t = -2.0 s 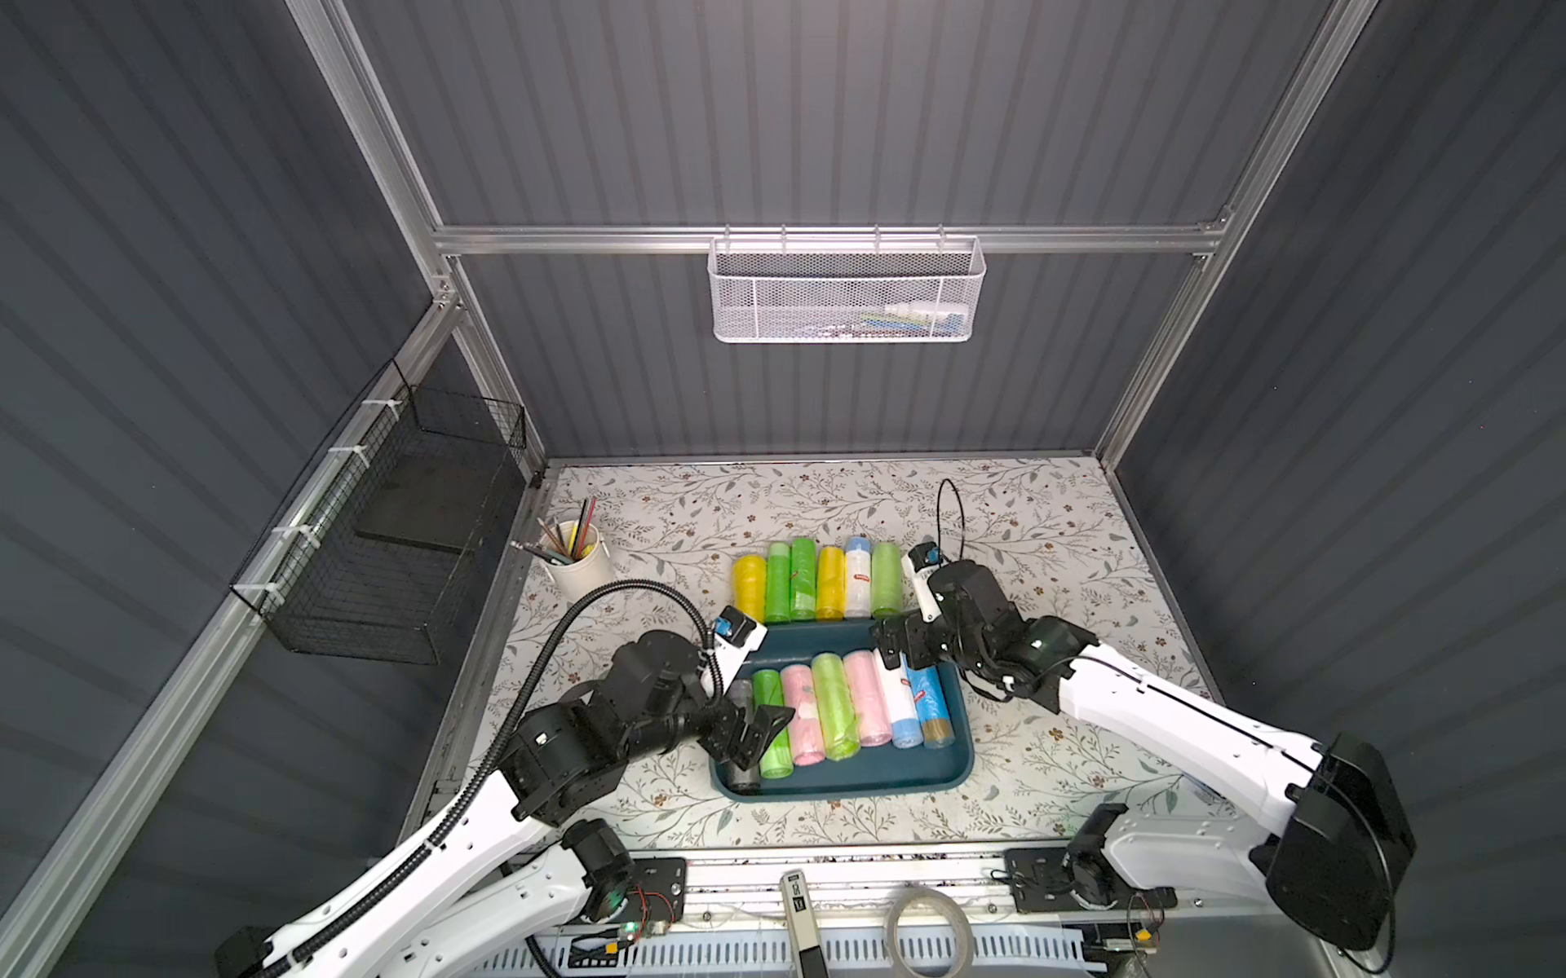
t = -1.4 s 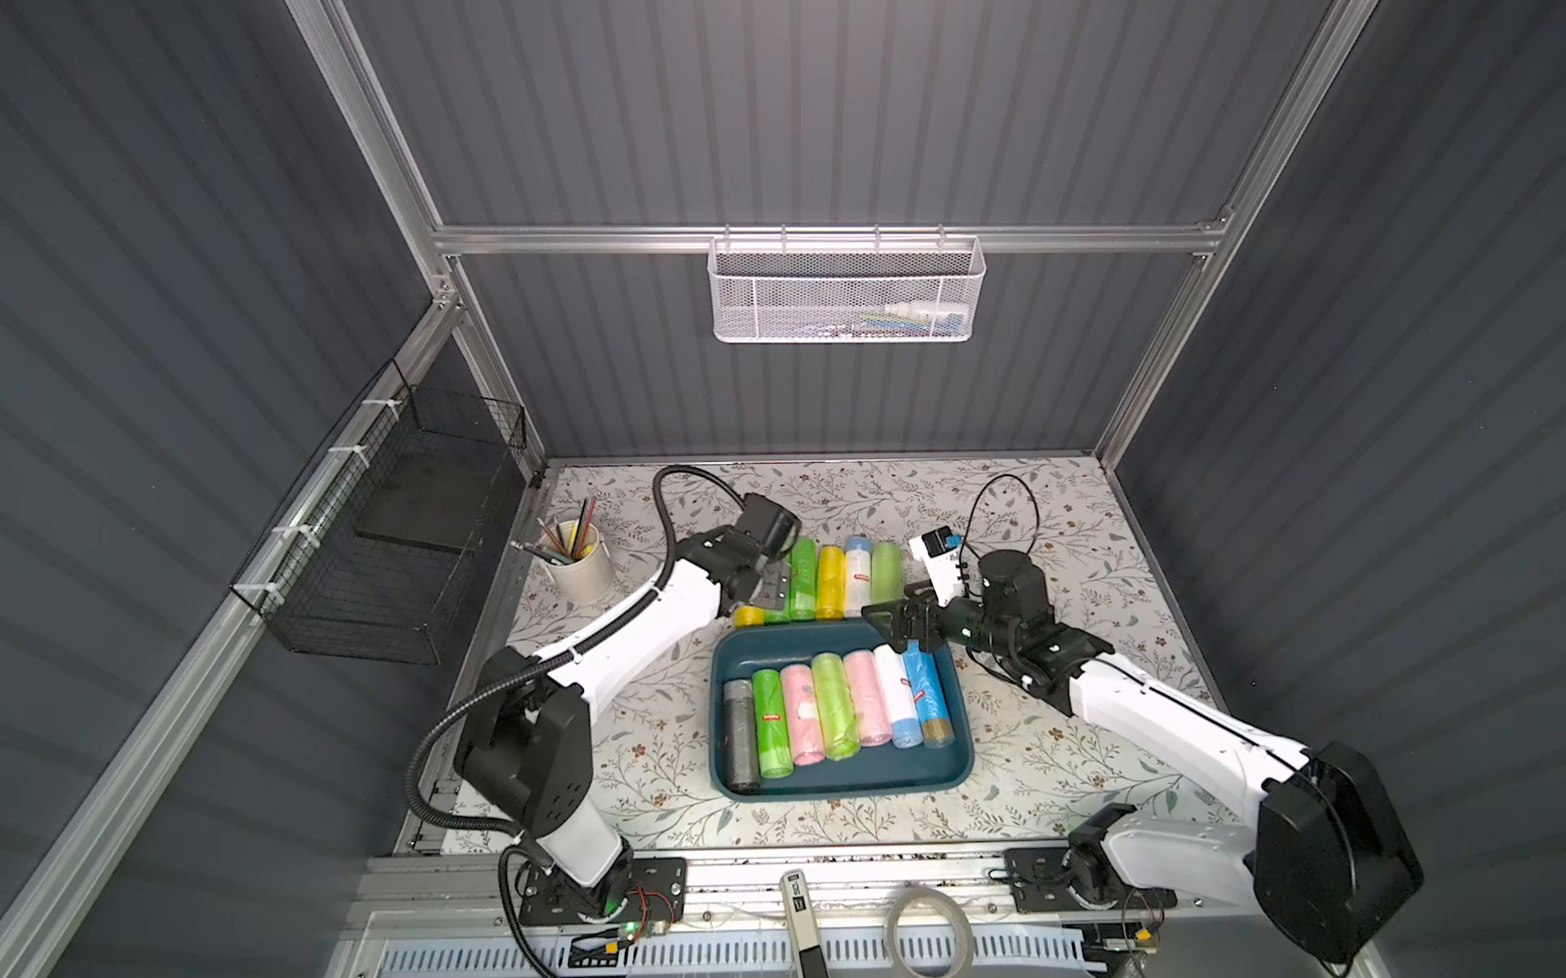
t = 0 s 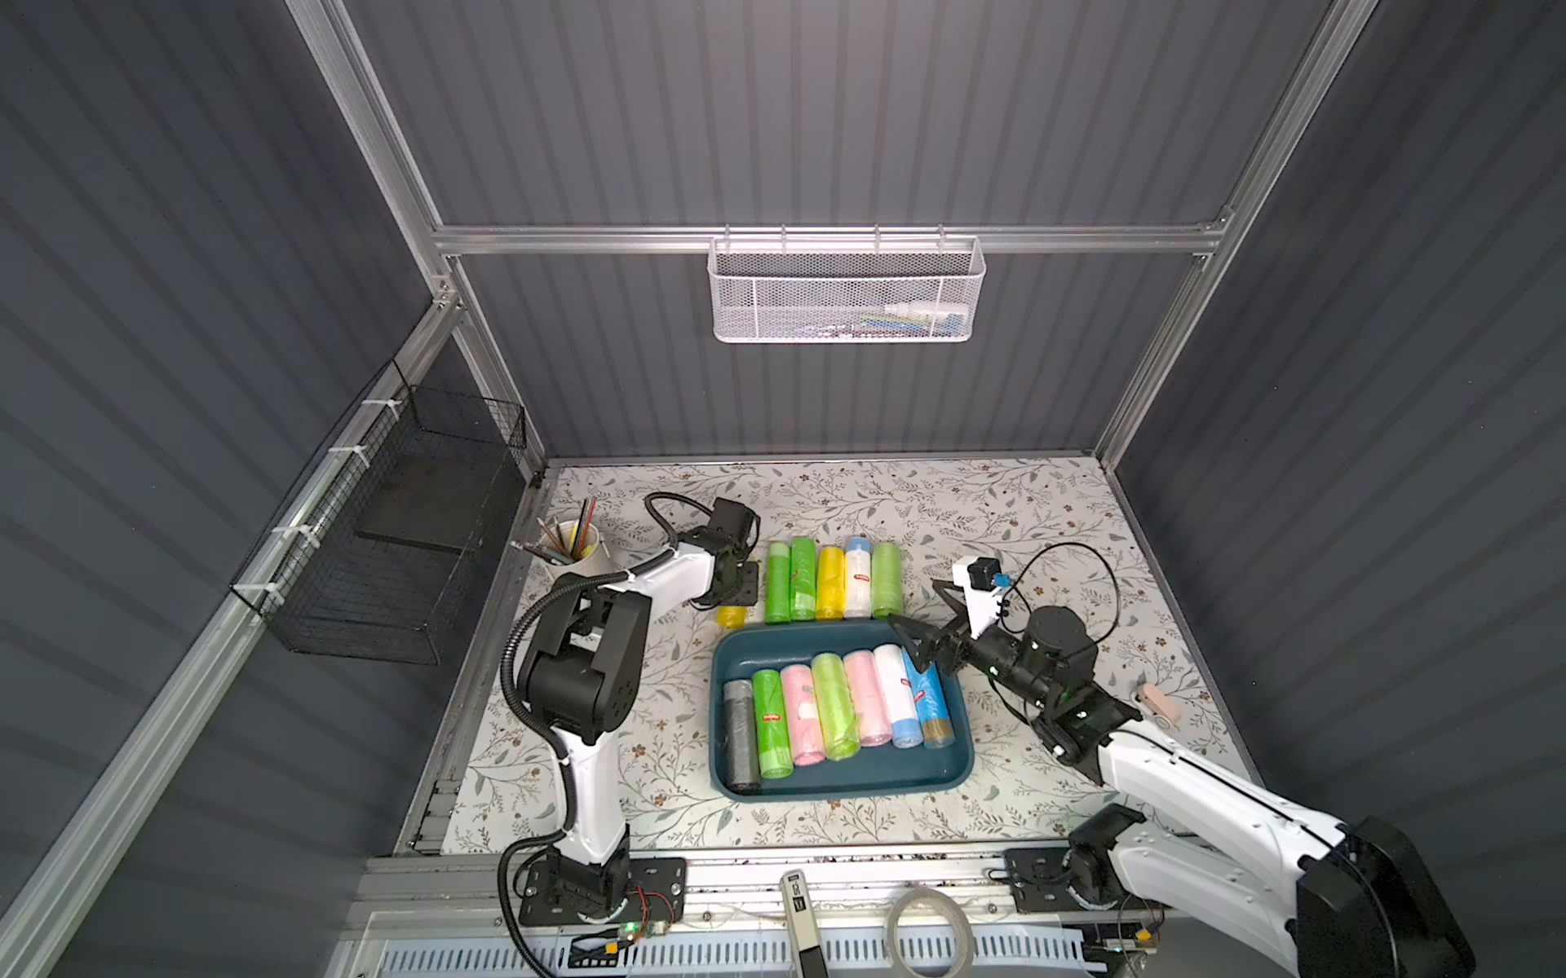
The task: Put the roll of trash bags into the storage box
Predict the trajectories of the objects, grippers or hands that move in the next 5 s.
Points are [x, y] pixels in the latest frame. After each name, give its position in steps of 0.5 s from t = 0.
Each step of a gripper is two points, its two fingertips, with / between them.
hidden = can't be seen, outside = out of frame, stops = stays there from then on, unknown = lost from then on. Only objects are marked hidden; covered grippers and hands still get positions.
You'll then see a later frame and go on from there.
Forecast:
thick yellow trash bag roll: [734, 587] [725, 581] [726, 589] [752, 635] [771, 675] [761, 702] stops
left gripper: [719, 594]/[754, 597] [710, 589]/[743, 589] [711, 594]/[741, 592] [737, 642]/[769, 637] [756, 682]/[788, 677] [746, 709]/[776, 707] [746, 709]/[776, 707] [744, 714]/[776, 711] stops
right gripper: [891, 619]/[920, 670] [898, 635]/[926, 683] [897, 650]/[935, 700] [894, 674]/[941, 724] [891, 689]/[942, 738] stops

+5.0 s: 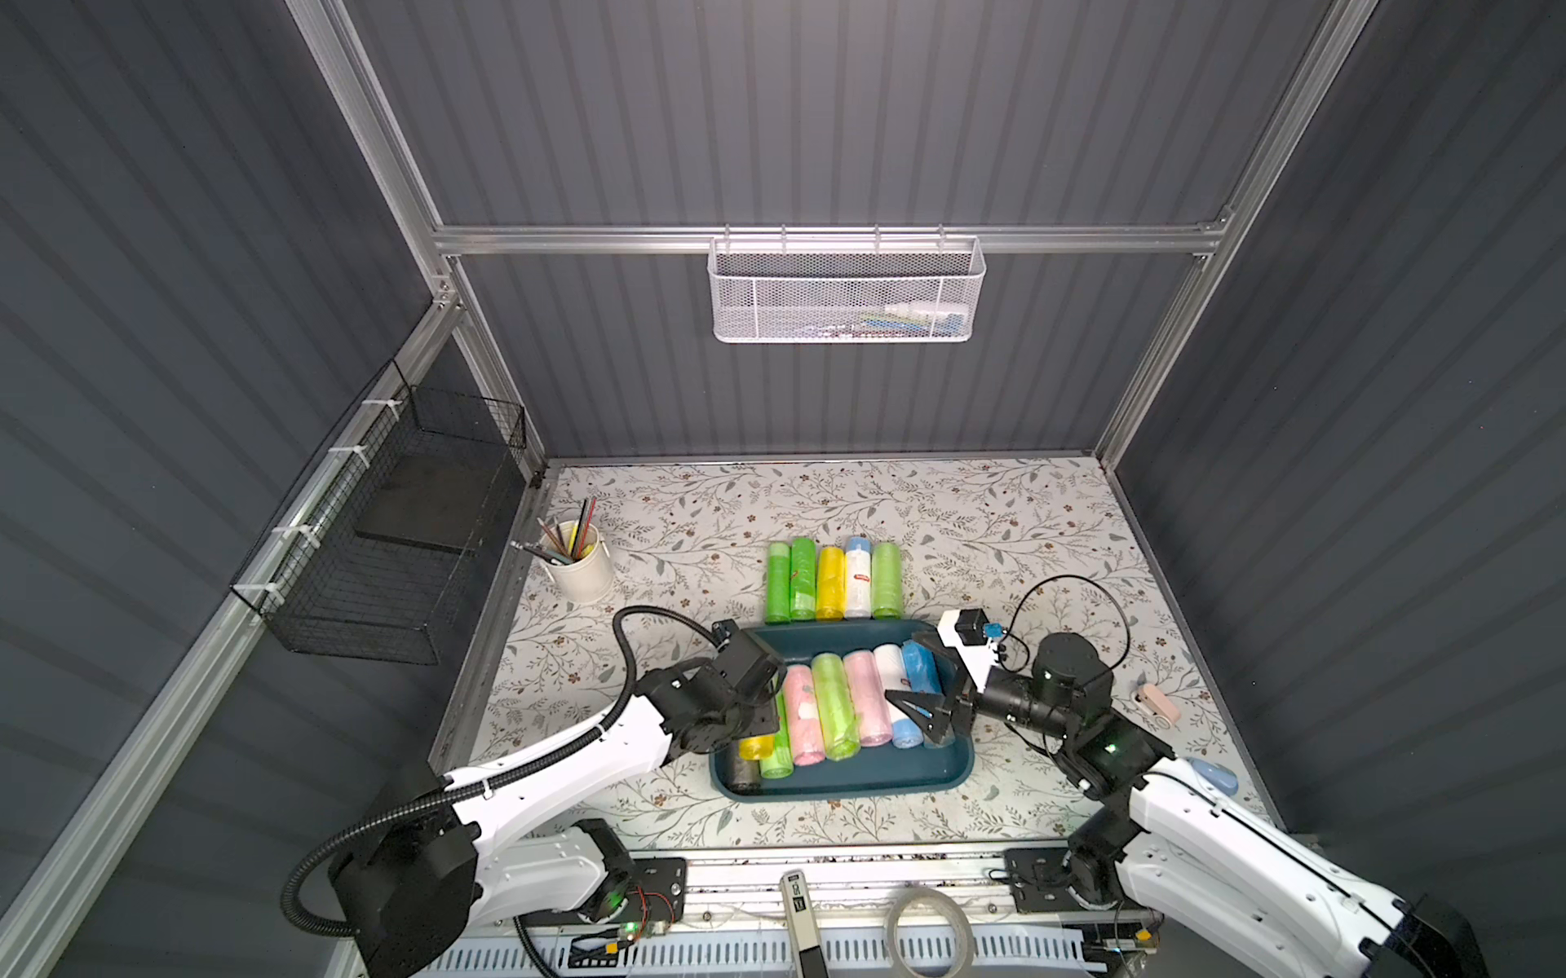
slim green trash bag roll: [778, 582] [778, 582] [778, 582] [777, 582] [775, 582] [772, 580] [769, 575] [768, 582] [768, 591] [767, 606] [775, 642]
left gripper: [736, 719]/[778, 716] [740, 687]/[782, 686] [756, 620]/[791, 622] [759, 600]/[792, 601] [760, 592]/[791, 592] [760, 584]/[789, 584] [757, 578]/[786, 578] [755, 583]/[784, 582] [754, 590]/[782, 588] [752, 602]/[779, 600] [760, 643]/[787, 638]

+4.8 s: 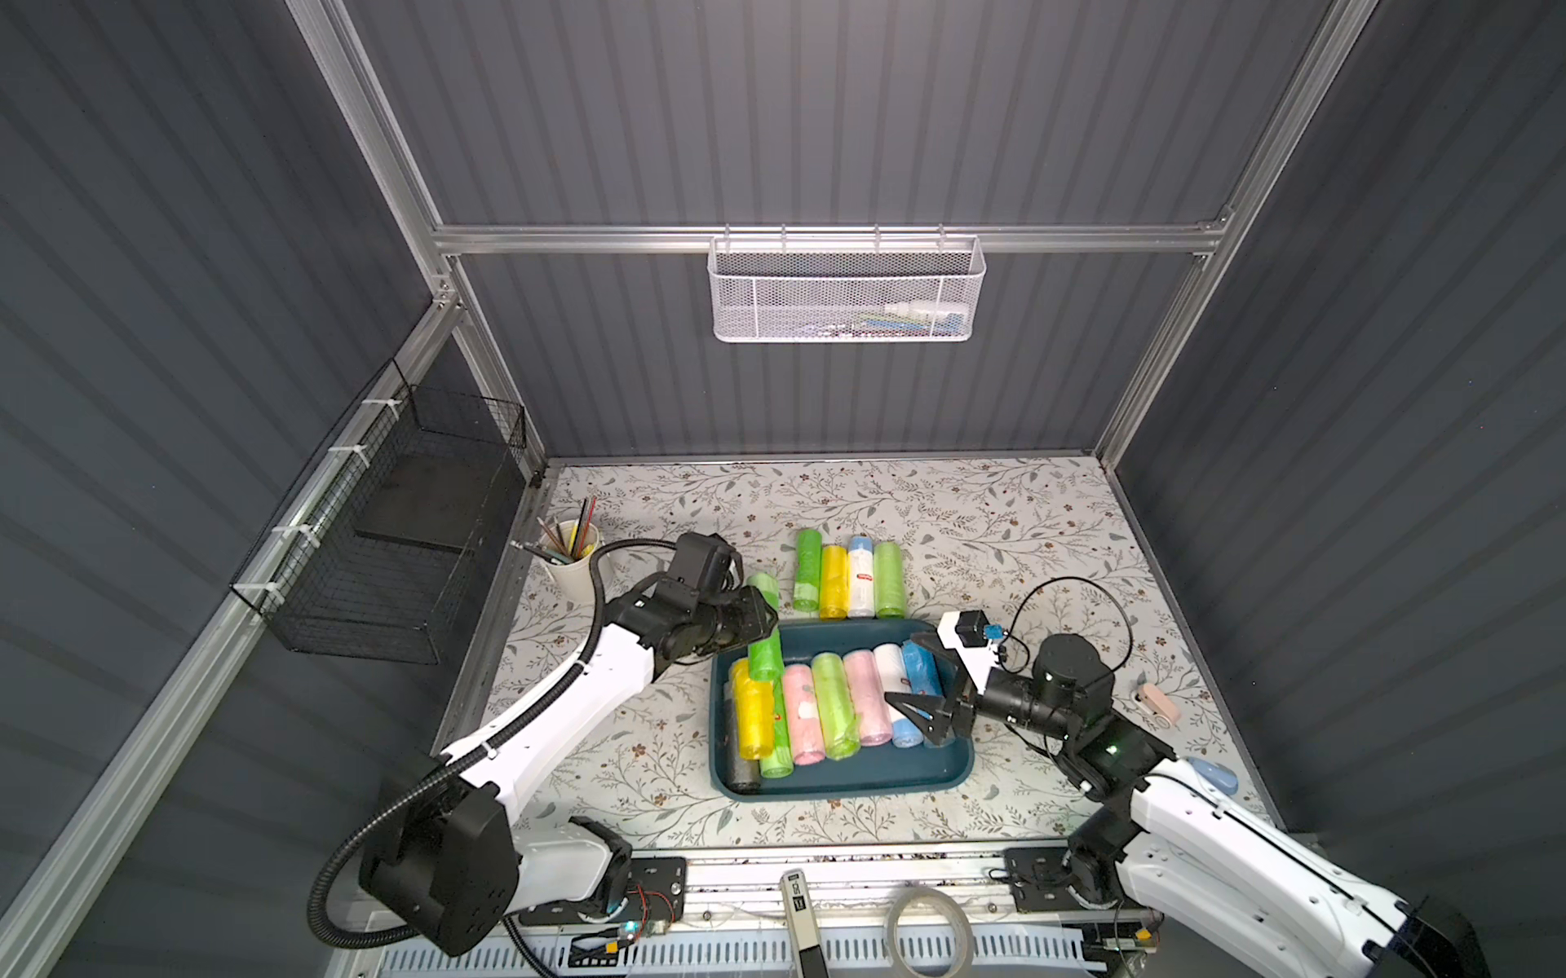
slim green trash bag roll: [766, 628] [788, 663] [787, 679] [786, 692] stops
left gripper: [751, 626]/[778, 621] [773, 667]/[800, 663] [773, 685]/[801, 680] [773, 699]/[803, 694] [771, 695]/[806, 691] [774, 675]/[812, 672] [773, 636]/[812, 636] [783, 597]/[817, 597] [781, 590]/[815, 590] [780, 584]/[812, 584] [778, 577]/[810, 577]

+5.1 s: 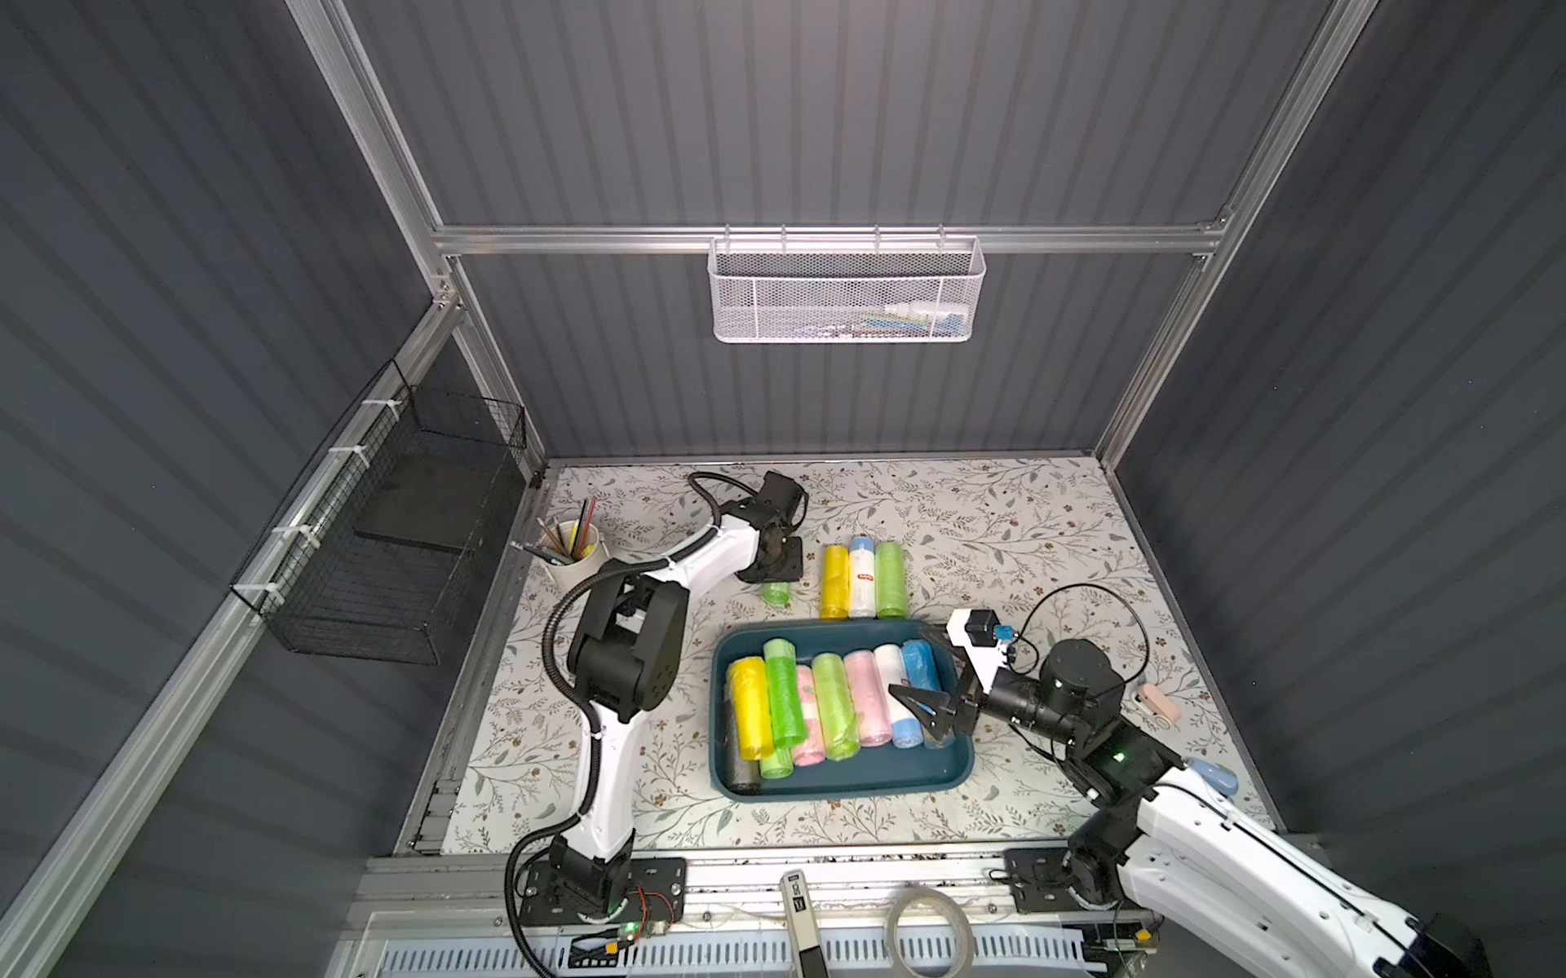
green trash bag roll: [780, 565] [763, 555] [763, 582] [780, 598] [796, 623] [811, 647] [821, 664] [824, 673] stops
left gripper: [768, 572]/[800, 572] [749, 567]/[780, 565] [749, 589]/[778, 587] [765, 614]/[797, 609] [781, 641]/[813, 636] [797, 668]/[828, 663] [806, 686]/[838, 681] [809, 695]/[841, 690] stops

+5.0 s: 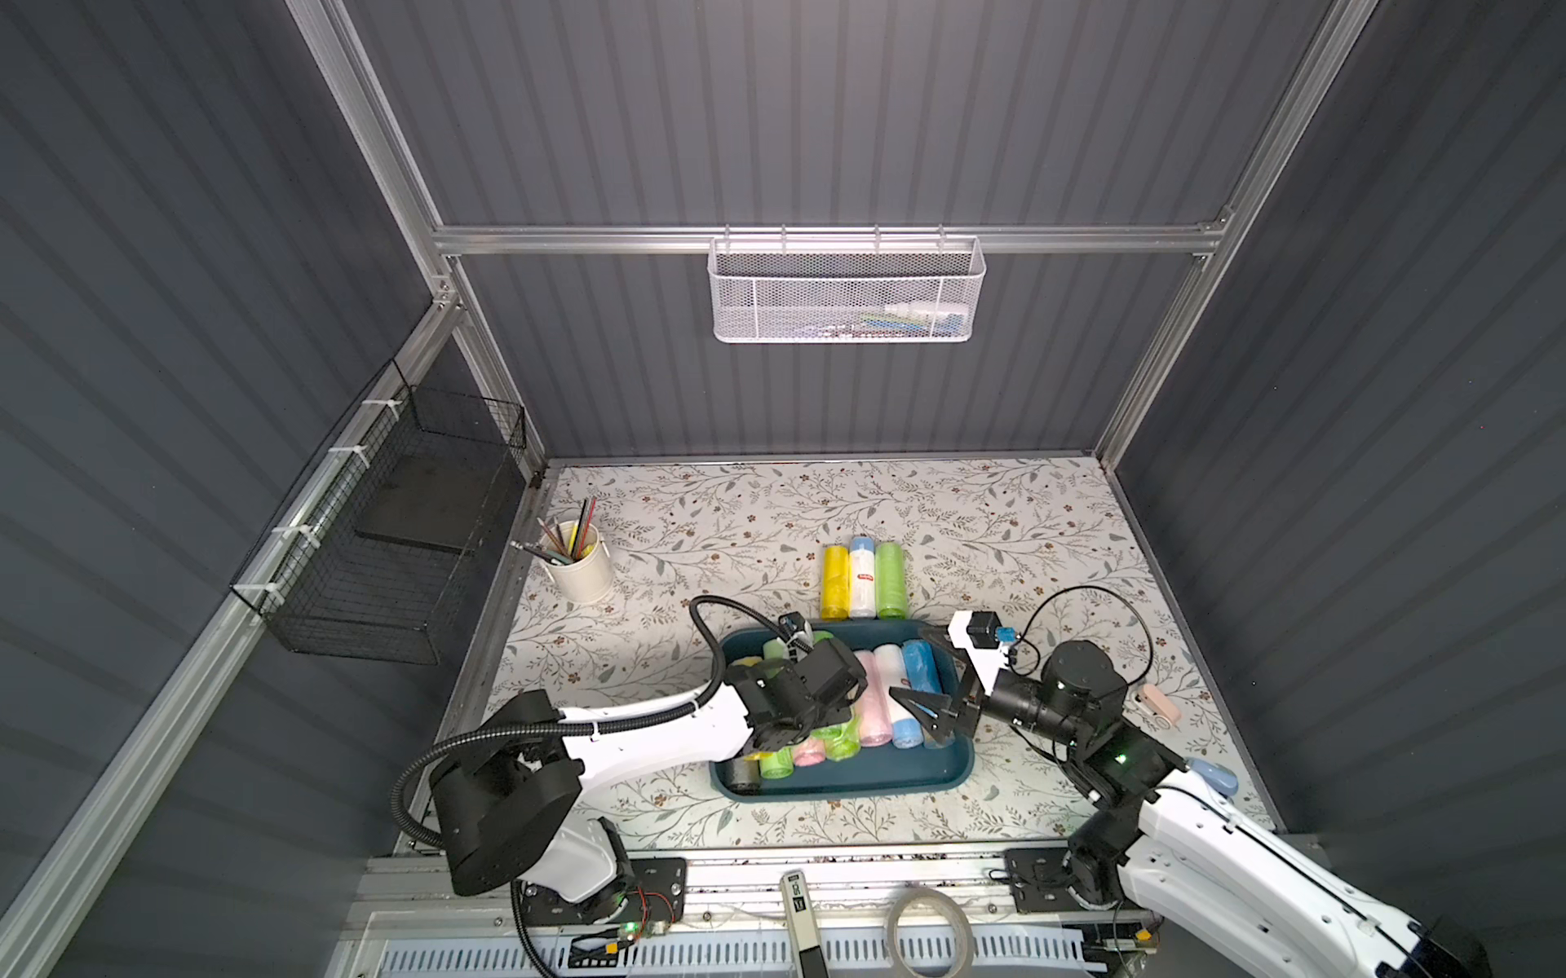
slim yellow trash bag roll: [834, 582] [834, 582] [834, 582] [834, 582] [834, 582] [827, 582] [825, 579] [817, 577] [819, 551] [827, 555] [827, 582]
left gripper: [812, 704]/[847, 699] [805, 704]/[847, 699] [803, 702]/[847, 697] [807, 694]/[851, 689] [815, 594]/[851, 594] [815, 594]/[847, 597] [810, 589]/[842, 592] [803, 587]/[834, 589] [807, 560]/[836, 563] [812, 567]/[839, 565] [812, 592]/[839, 587]
right gripper: [891, 689]/[942, 741] [891, 689]/[942, 741] [891, 689]/[942, 741] [891, 689]/[942, 741] [893, 670]/[940, 721] [913, 641]/[942, 685] stops

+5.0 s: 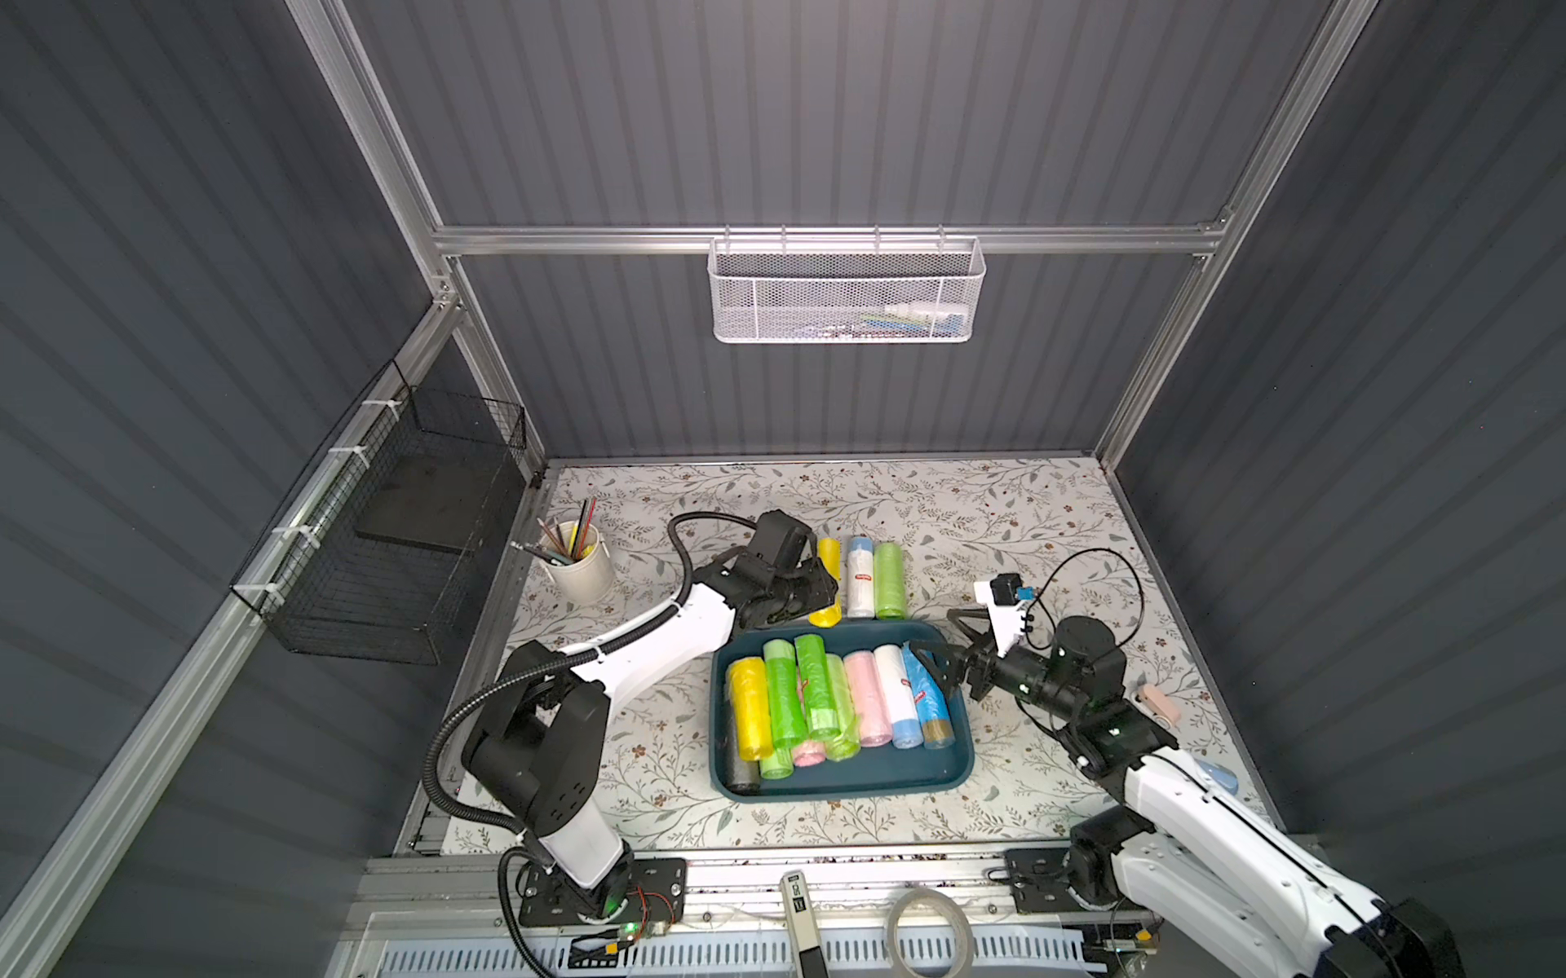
slim yellow trash bag roll: [827, 582] [839, 599] [852, 626] [854, 659] [852, 668] [851, 675] stops
left gripper: [812, 592]/[839, 587] [825, 611]/[851, 606] [837, 648]/[864, 641] [839, 681]/[866, 674] [837, 690]/[866, 683] [839, 697]/[868, 690] stops

